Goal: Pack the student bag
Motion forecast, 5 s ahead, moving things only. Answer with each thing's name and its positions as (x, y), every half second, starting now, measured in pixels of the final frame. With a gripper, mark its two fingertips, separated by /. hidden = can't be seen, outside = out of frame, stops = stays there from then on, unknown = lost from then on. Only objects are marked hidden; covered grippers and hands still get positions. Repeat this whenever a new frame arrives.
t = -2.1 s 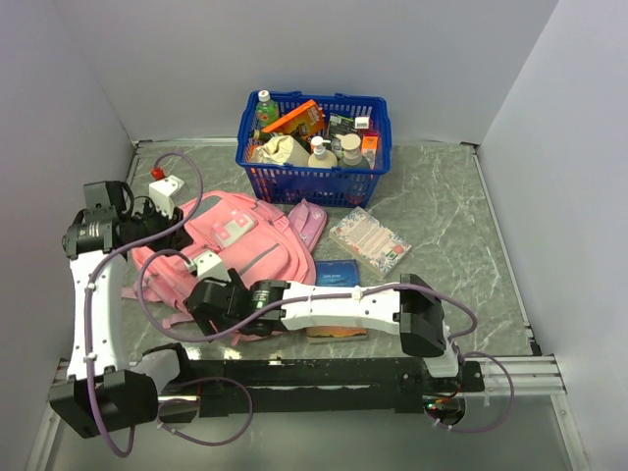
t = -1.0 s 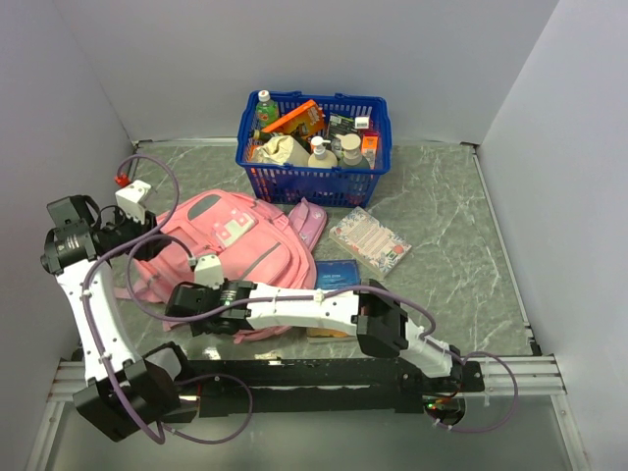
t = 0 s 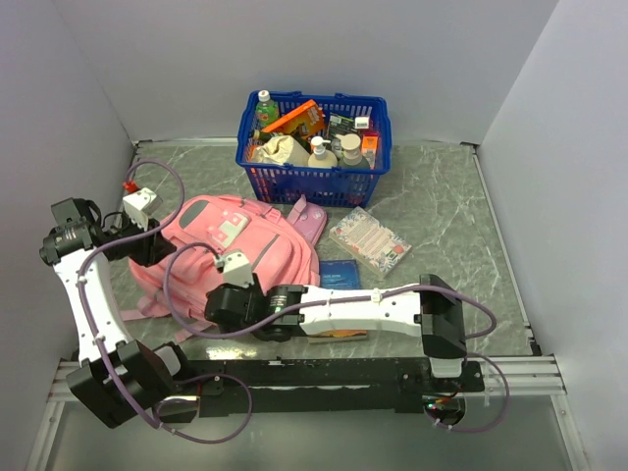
robot's left gripper: (170, 242)/(176, 247) (174, 250)/(180, 254) (174, 250)/(180, 254) (173, 249)/(179, 253) (173, 248)/(179, 252) (201, 258)/(204, 263) (231, 287)/(231, 295) (232, 288)/(231, 308) (238, 289)/(238, 300) (239, 272)/(239, 272) (241, 275)/(241, 275)
robot's right gripper: (223, 319)/(246, 308) (220, 295)/(241, 282) (223, 296)/(243, 283) (222, 312)/(240, 295) (226, 302)/(244, 288) (265, 306)/(281, 297) (272, 299)/(289, 295) (276, 296)/(293, 294) (274, 298)/(291, 297) (270, 289)/(289, 290) (252, 283)/(271, 283)

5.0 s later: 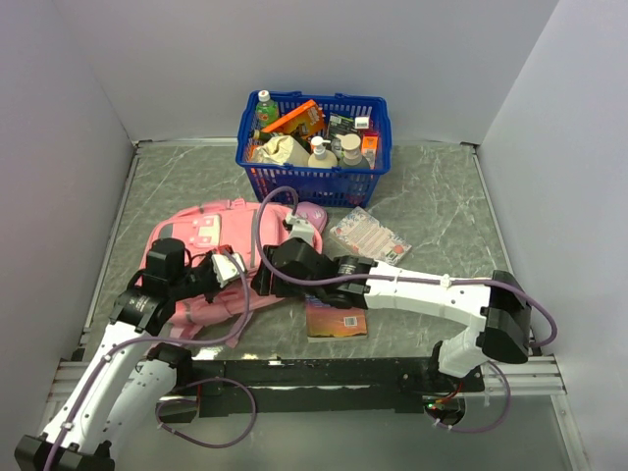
pink backpack: (227, 261) (229, 263) (230, 263) (230, 263) (228, 264) (227, 266) (225, 269) (226, 270) (234, 269) (242, 264) (245, 262)
robot's left gripper: (241, 275)/(241, 275) (243, 273)/(243, 273) (244, 275)/(244, 275) (243, 277)/(243, 277) (243, 278)/(243, 278) (242, 278)/(242, 278) (243, 281)/(243, 281) (245, 280)/(245, 280) (243, 281)/(243, 281) (235, 266)/(235, 266) (226, 260)/(235, 292)
robot's right gripper: (252, 283)/(271, 283) (255, 290)/(271, 289) (250, 284)/(266, 283) (246, 275)/(261, 274) (247, 276)/(262, 277) (255, 274)/(265, 276) (267, 280)/(271, 280) (286, 268)/(286, 268) (294, 256)/(294, 255) (298, 264)/(298, 263) (285, 296)/(286, 296)

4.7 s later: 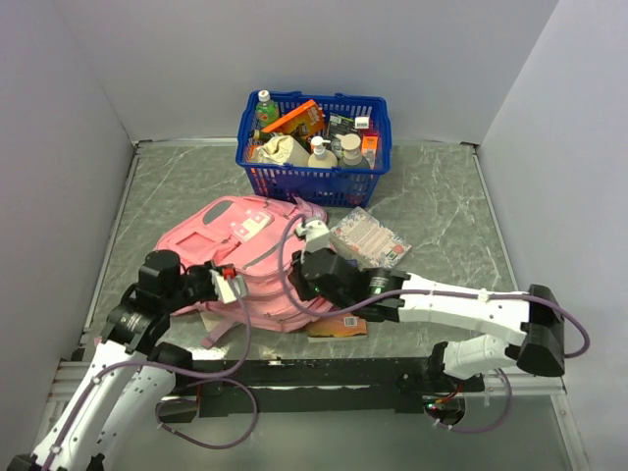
pink backpack: (245, 261) (245, 262) (245, 263) (243, 262) (242, 261) (240, 262) (233, 269) (228, 272) (233, 269) stops
robot's left gripper: (232, 267)/(232, 267) (232, 265)/(238, 304) (262, 284)/(263, 314) (269, 277)/(271, 301) (271, 293)/(271, 297) (266, 288)/(266, 288) (246, 304)/(246, 304) (234, 287)/(238, 313) (287, 251)/(298, 284) (276, 263)/(293, 292) (283, 269)/(283, 269)
robot's right gripper: (291, 278)/(291, 278) (283, 298)/(284, 298) (280, 298)/(280, 298) (282, 298)/(282, 298) (284, 296)/(284, 296) (300, 273)/(300, 273) (302, 257)/(302, 257) (296, 244)/(296, 244) (302, 252)/(302, 252) stops

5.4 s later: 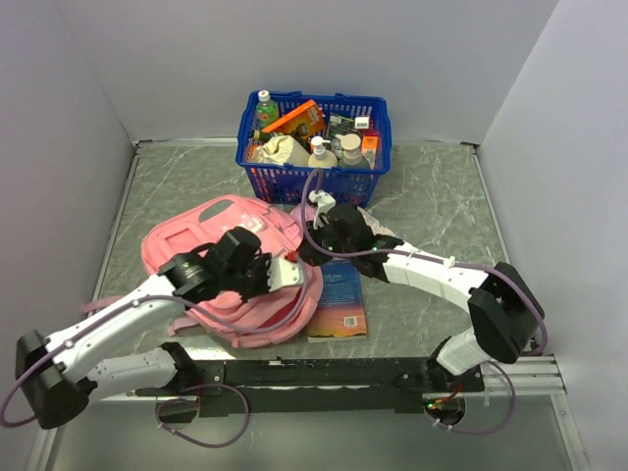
pink backpack: (234, 268) (231, 265) (229, 263) (227, 261) (223, 260) (222, 257) (221, 256) (220, 266) (218, 278) stops
robot's left gripper: (272, 287)/(272, 287) (249, 296)/(248, 298) (264, 272)/(268, 308) (277, 264)/(282, 278) (276, 280)/(277, 282) (261, 276)/(267, 297) (252, 271)/(260, 291) (254, 277)/(262, 298) (269, 249)/(283, 278) (256, 273)/(267, 302) (250, 277)/(261, 307)
robot's right gripper: (297, 252)/(297, 252) (281, 256)/(281, 256) (290, 245)/(300, 241) (299, 233)/(316, 229) (279, 212)/(295, 209) (270, 219)/(284, 216) (281, 239)/(281, 239) (283, 250)/(283, 250) (278, 278)/(278, 278) (279, 287)/(279, 287) (287, 283)/(287, 283)

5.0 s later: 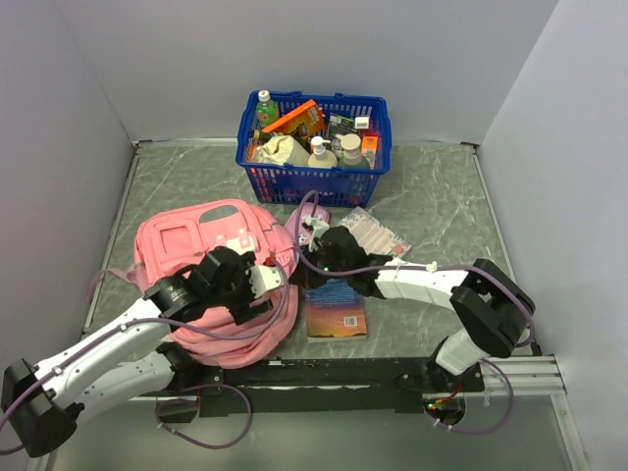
robot's left gripper: (249, 277)/(260, 308) (250, 283)/(257, 309) (246, 297)/(246, 297) (236, 306)/(236, 306) (235, 310)/(235, 310) (235, 310)/(235, 310) (234, 309)/(234, 309) (235, 310)/(235, 310) (231, 310)/(231, 310) stops
robot's right gripper: (289, 281)/(289, 281) (292, 272)/(292, 272) (291, 258)/(292, 257) (280, 256)/(283, 249) (273, 272)/(275, 263) (269, 271)/(270, 263) (273, 264)/(273, 264) (278, 269)/(280, 257) (270, 263)/(270, 241) (262, 261)/(261, 256) (266, 264)/(266, 264)

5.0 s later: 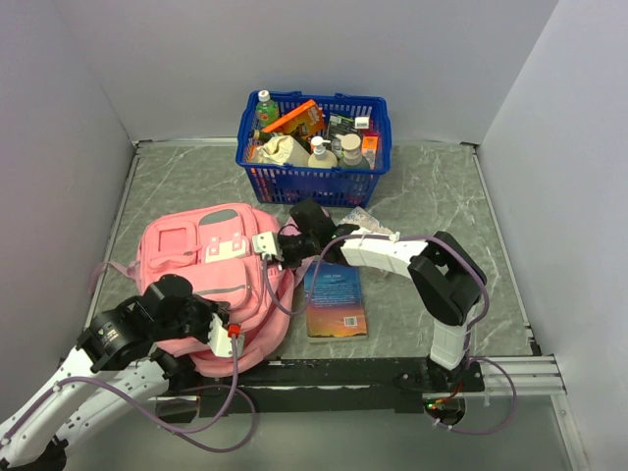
robot's right gripper: (265, 264)/(265, 264) (275, 266)/(274, 263) (268, 263)/(266, 251) (262, 265)/(259, 254) (263, 265)/(263, 265) (276, 272)/(276, 272) (268, 259)/(266, 245) (264, 262)/(260, 247) (263, 274)/(254, 244) (261, 271)/(255, 253) (260, 270)/(260, 270)

